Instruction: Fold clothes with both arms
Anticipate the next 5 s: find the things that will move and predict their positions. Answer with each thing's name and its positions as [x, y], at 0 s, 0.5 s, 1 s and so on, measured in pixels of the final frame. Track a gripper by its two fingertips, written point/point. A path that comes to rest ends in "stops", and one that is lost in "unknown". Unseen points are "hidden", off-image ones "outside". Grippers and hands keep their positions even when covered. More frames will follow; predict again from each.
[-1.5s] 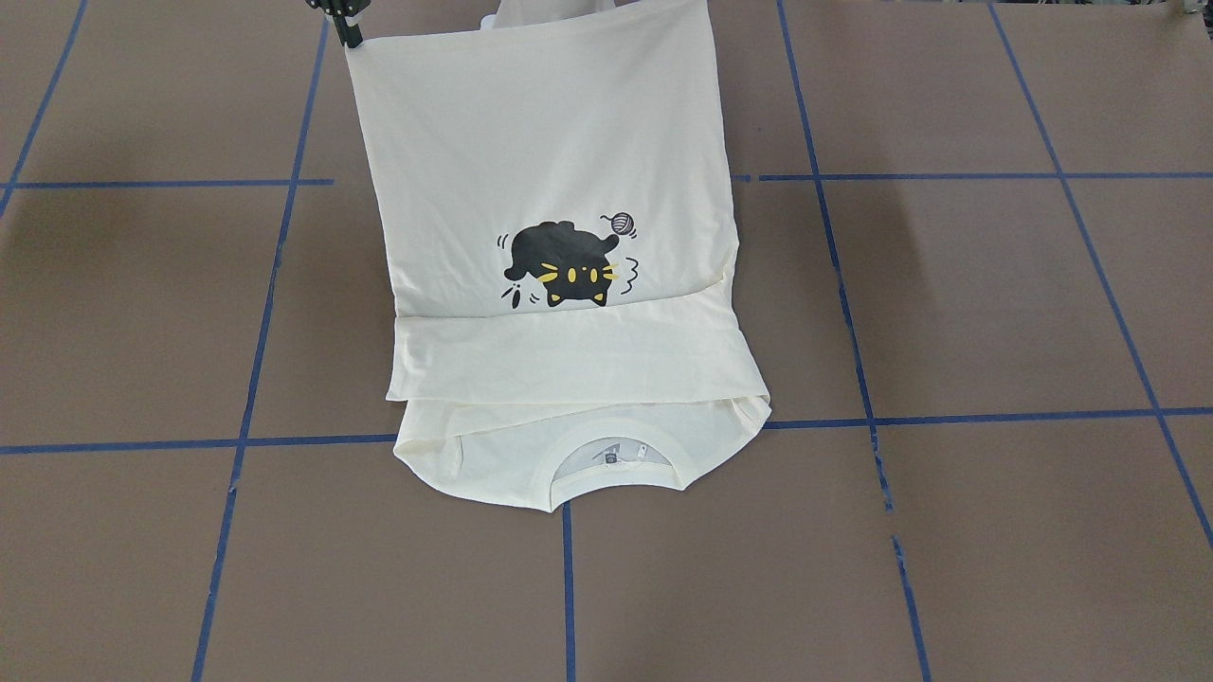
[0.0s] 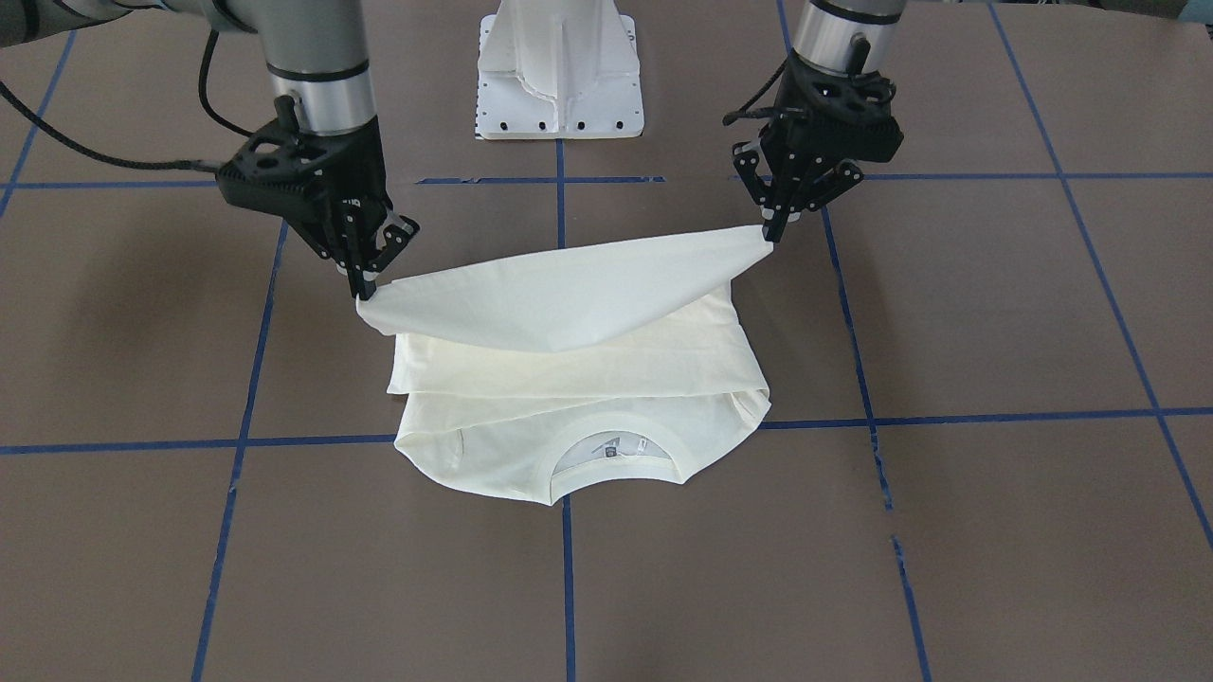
robot's left gripper: [770, 240]/[769, 240] [772, 351]/[772, 351] [779, 400]/[778, 400] [778, 403]/[778, 402] [780, 403]/[771, 402] [789, 379]/[729, 368] [756, 279]/[696, 264] [738, 258]/[692, 249] [744, 257]/[699, 250] stops
robot's right gripper: [367, 296]/[365, 295] [394, 394]/[393, 394] [400, 440]/[398, 440] [388, 461]/[387, 460] [388, 471]/[374, 467] [414, 474]/[349, 462] [419, 468]/[342, 456] stops

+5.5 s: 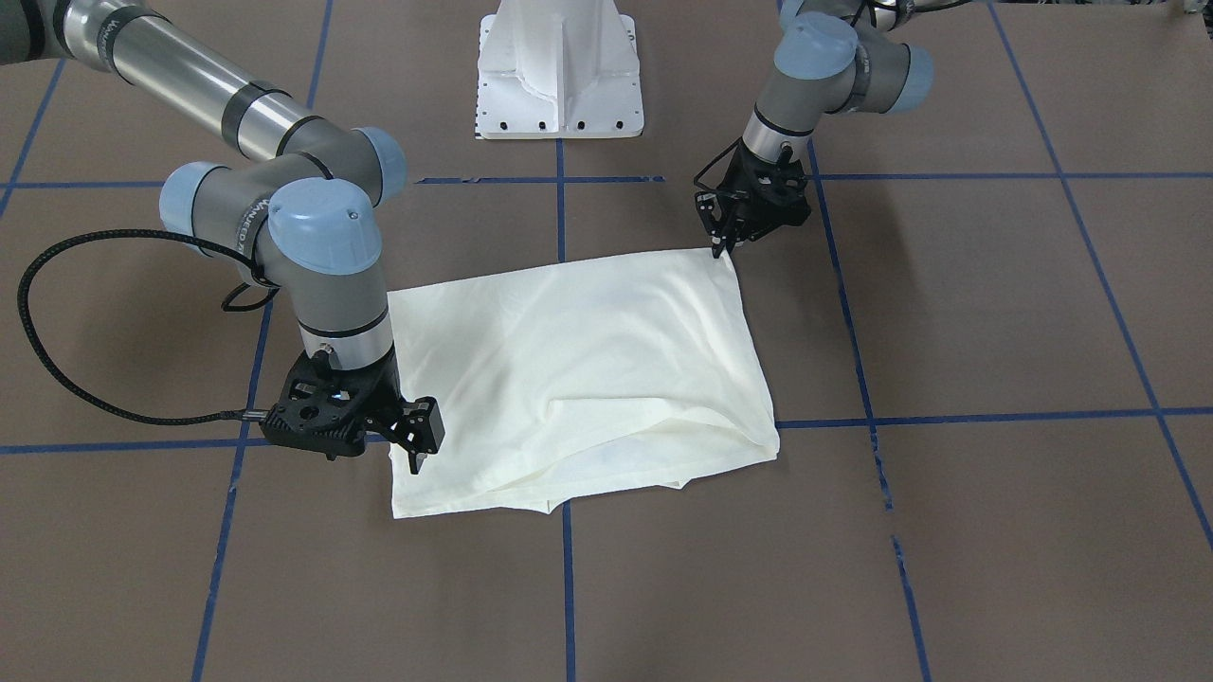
white T-shirt: [578, 379] [579, 386] [620, 418] [673, 459] [690, 475] [707, 492] [711, 496] [711, 496] [711, 496] [704, 494] [663, 477]
robot's left gripper: [724, 258]/[713, 256] [727, 263]/[725, 262] [820, 357]/[818, 357] [892, 549]/[889, 549] [909, 607]/[890, 604] [948, 554]/[865, 534] [944, 536]/[862, 514] stops
robot's right gripper: [415, 468]/[339, 455] [415, 467]/[340, 455] [417, 466]/[341, 454] [418, 466]/[342, 453] [429, 460]/[354, 449] [490, 454]/[425, 437] [571, 478]/[516, 461] [576, 472]/[531, 459] [580, 465]/[538, 453] [565, 461]/[558, 459] [552, 449]/[549, 448]

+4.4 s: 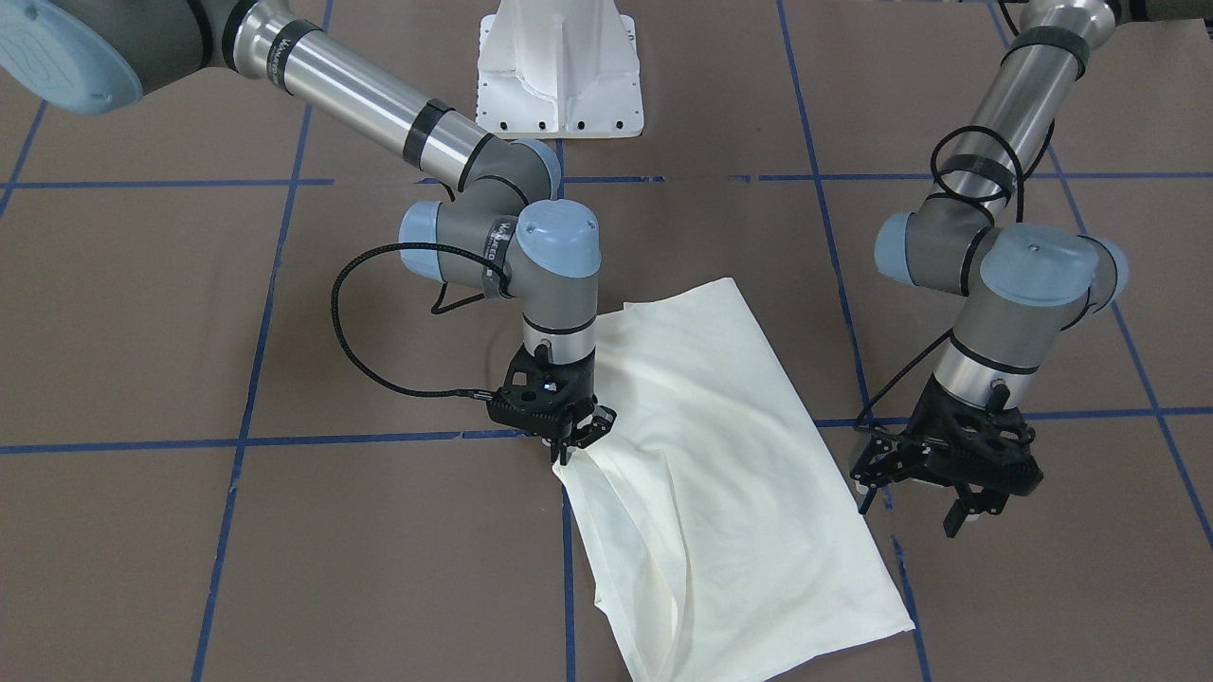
white T-shirt: [711, 496] [670, 480] [628, 463] [597, 451] stops
robot's left gripper: [944, 533]/[863, 511] [940, 531]/[860, 510] [933, 529]/[853, 508] [932, 528]/[852, 507] [928, 527]/[849, 506] [925, 525]/[846, 504] [927, 522]/[849, 501] [924, 521]/[847, 500] [922, 520]/[845, 499] stops
robot's right gripper: [568, 462]/[553, 458] [560, 454]/[557, 453] [494, 397]/[491, 396] [496, 357]/[465, 354] [533, 339]/[476, 340] [528, 370]/[488, 370] [528, 376]/[498, 376] [515, 376]/[514, 376] [499, 373]/[498, 373] [471, 363]/[468, 363] [490, 361]/[447, 362]

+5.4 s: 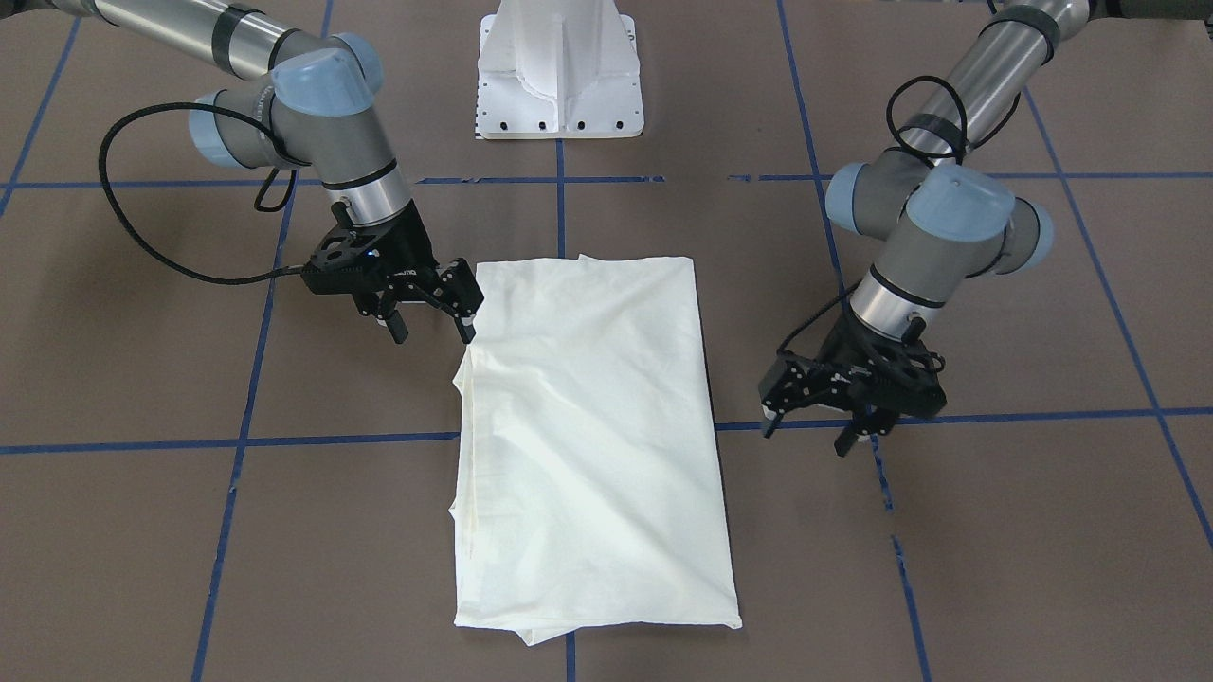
robot's left gripper: [840, 458]/[771, 440] [740, 290]/[686, 273] [688, 260]/[656, 254] [693, 268]/[663, 265] [698, 270]/[668, 267] [695, 270]/[665, 267] [692, 270]/[664, 267] [686, 271]/[668, 269] [675, 269]/[673, 269] stops
robot's right gripper: [471, 342]/[409, 342] [439, 305]/[383, 301] [441, 296]/[386, 293] [442, 295]/[387, 293] [442, 296]/[388, 293] [442, 296]/[388, 293] [442, 296]/[387, 294] [443, 296]/[388, 293] [447, 295]/[392, 293] [470, 289]/[418, 283] [513, 273]/[468, 254]

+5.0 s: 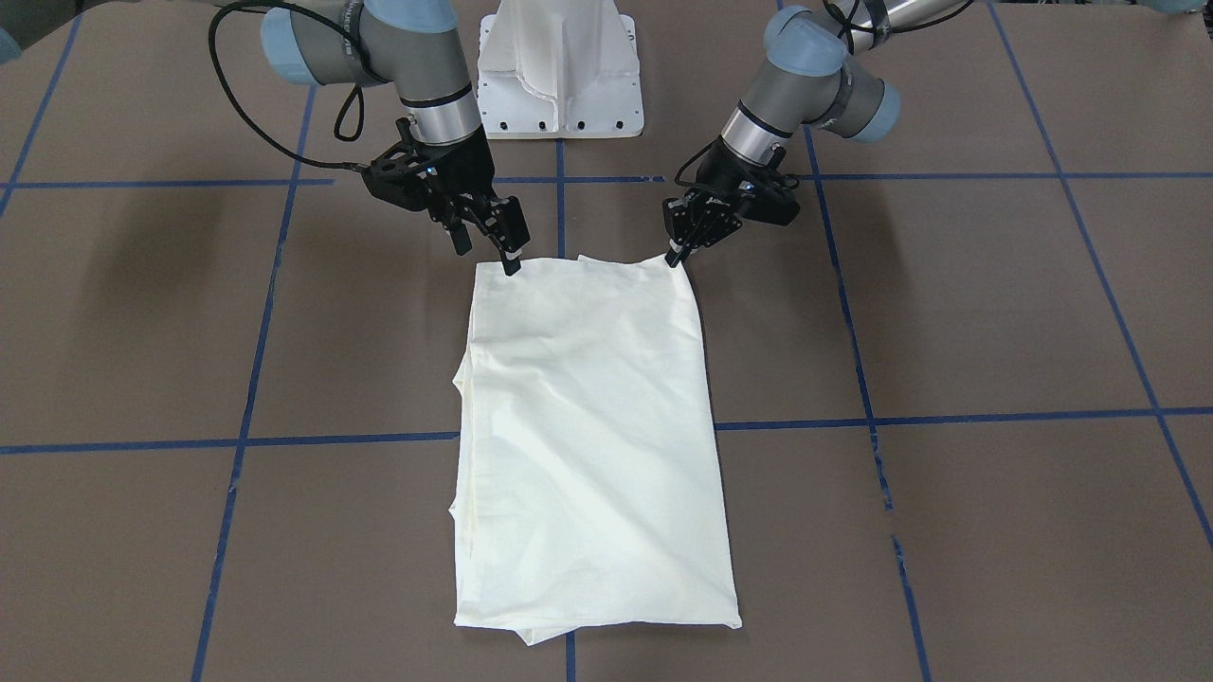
robot's right gripper: [512, 273]/[468, 255] [522, 281]/[486, 260] [536, 293]/[503, 271] [541, 292]/[508, 271] [543, 290]/[509, 269] [542, 294]/[510, 274] [543, 297]/[519, 281] [546, 297]/[515, 278] [539, 296]/[496, 274] stops

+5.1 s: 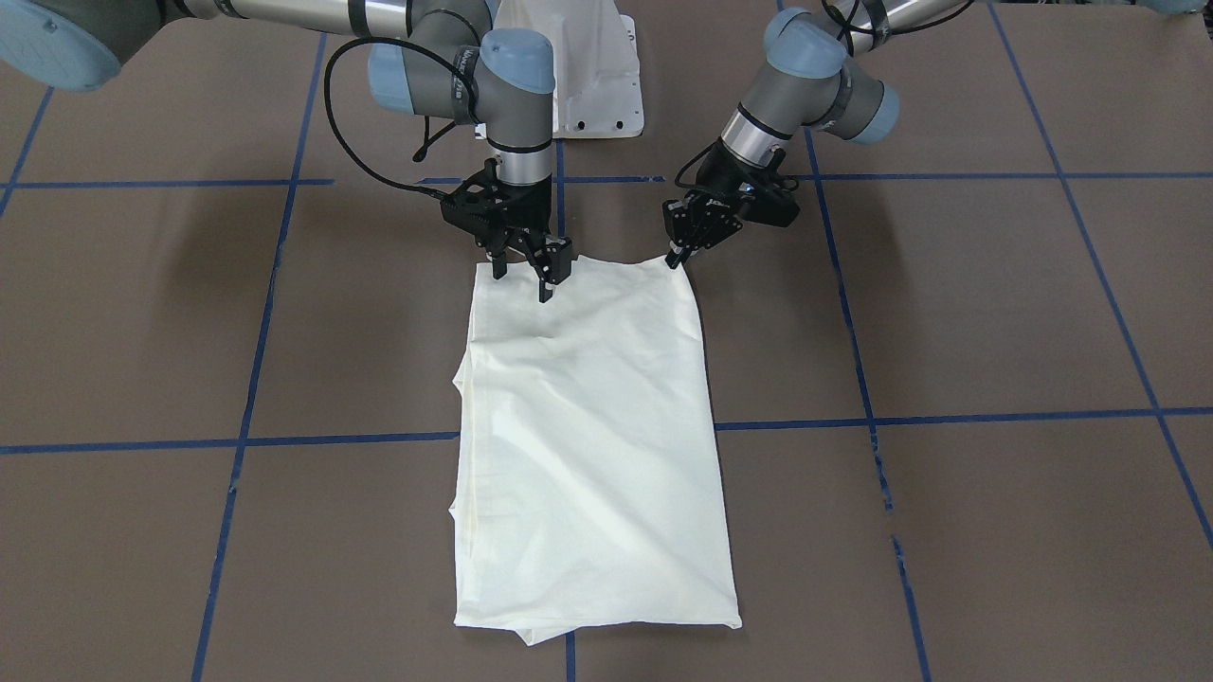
robot's left gripper: [671, 268]/[670, 268] [671, 268]/[670, 268] [671, 268]/[670, 268] [670, 268]/[669, 268] [672, 269]/[671, 269] [672, 270]/[671, 270] [672, 269]/[671, 269] [672, 269]/[671, 269] [670, 268]/[669, 268] [667, 267]/[666, 267] [656, 239]/[655, 239]
robot's right gripper: [544, 300]/[502, 278] [548, 301]/[512, 283] [534, 295]/[533, 295] [529, 302]/[510, 293] [541, 302]/[490, 280] [541, 304]/[489, 281] [537, 304]/[494, 286] [530, 306]/[503, 293] [529, 306]/[514, 298] [522, 304]/[520, 303] [513, 275]/[511, 274]

